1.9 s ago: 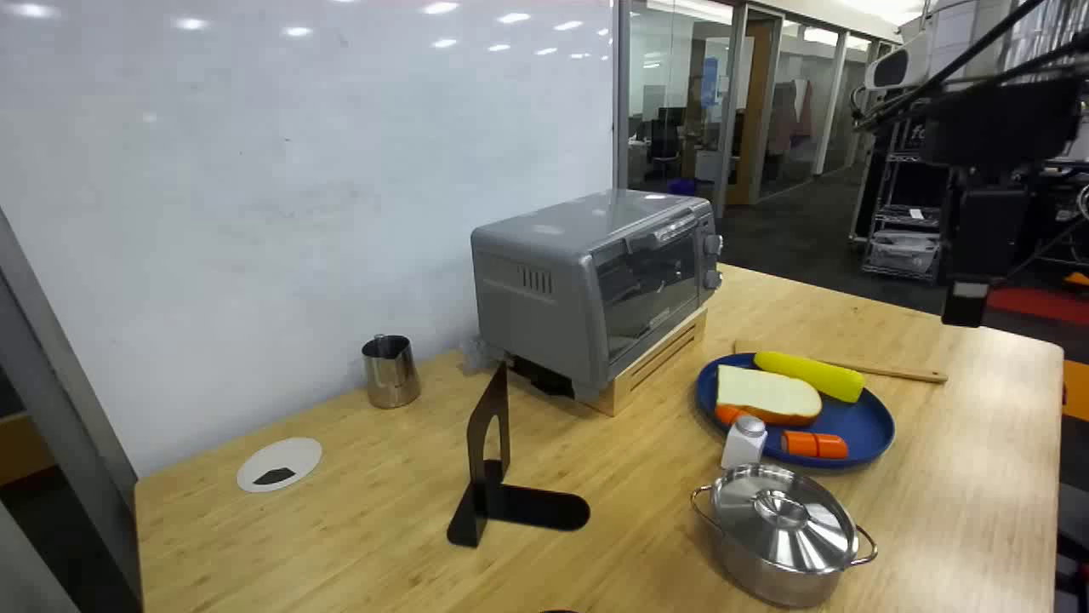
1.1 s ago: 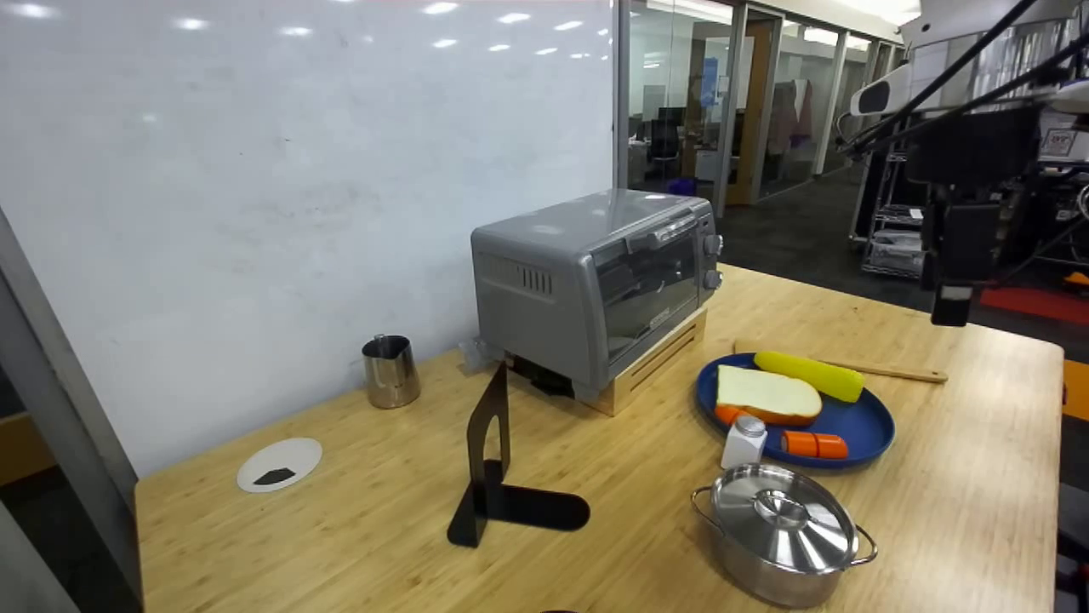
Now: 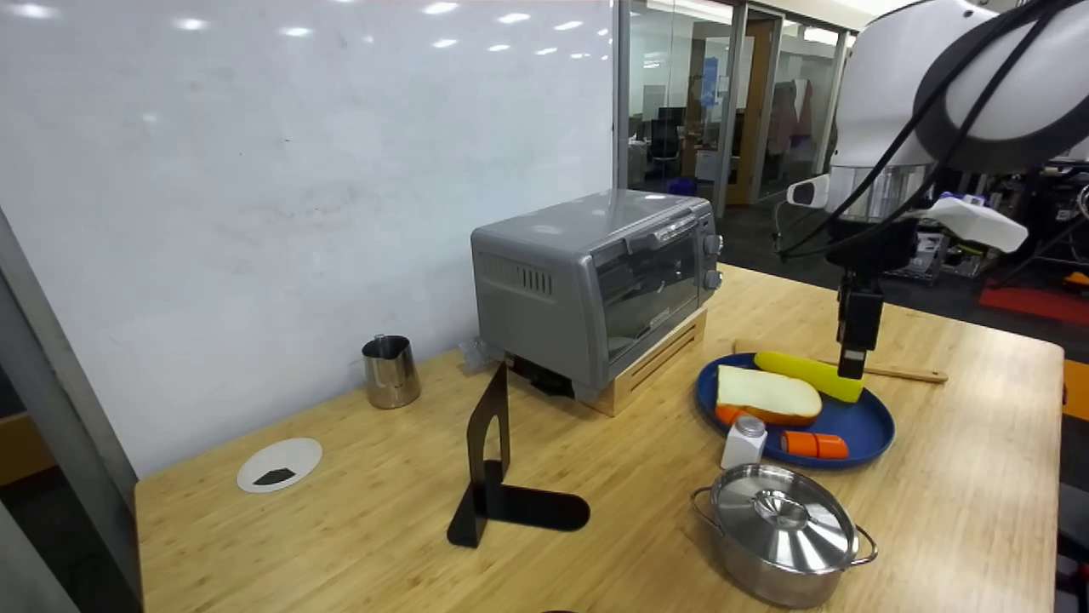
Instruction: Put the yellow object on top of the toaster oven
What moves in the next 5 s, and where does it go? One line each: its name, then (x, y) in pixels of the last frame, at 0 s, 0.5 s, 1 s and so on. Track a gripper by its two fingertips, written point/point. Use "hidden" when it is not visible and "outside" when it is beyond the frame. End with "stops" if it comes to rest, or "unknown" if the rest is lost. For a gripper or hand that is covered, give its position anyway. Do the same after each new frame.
yellow toy corn cob: (810, 375) (810, 375) (810, 375) (810, 375) (810, 375) (810, 375) (810, 375) (810, 375) (806, 370) (799, 367) (799, 325)
gripper: (847, 343)/(850, 375) (842, 356)/(849, 388) (854, 350)/(856, 383) (865, 345)/(855, 378) (855, 342)/(841, 377) (849, 345)/(835, 381) (846, 351)/(833, 387) (841, 350)/(830, 385) (832, 361)/(828, 376) (826, 361)/(823, 372) (808, 329)/(805, 340)

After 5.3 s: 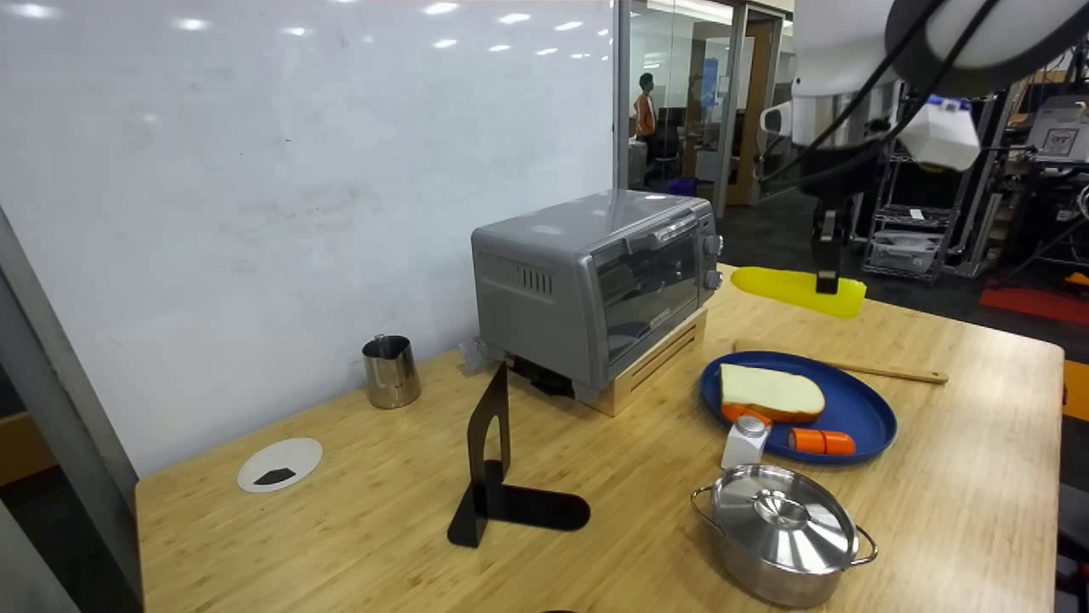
yellow toy corn cob: (800, 291) (783, 190) (732, 128) (704, 147) (676, 166) (650, 185) (642, 195) stops
gripper: (829, 282)/(826, 292) (820, 164)/(814, 171) (758, 121)/(749, 125) (711, 130)/(701, 132) (686, 154)/(676, 156) (670, 178)/(661, 181) (665, 185)/(651, 189) (666, 165)/(634, 172) (672, 125)/(640, 135) (709, 152)/(682, 165) (759, 252)/(744, 279)

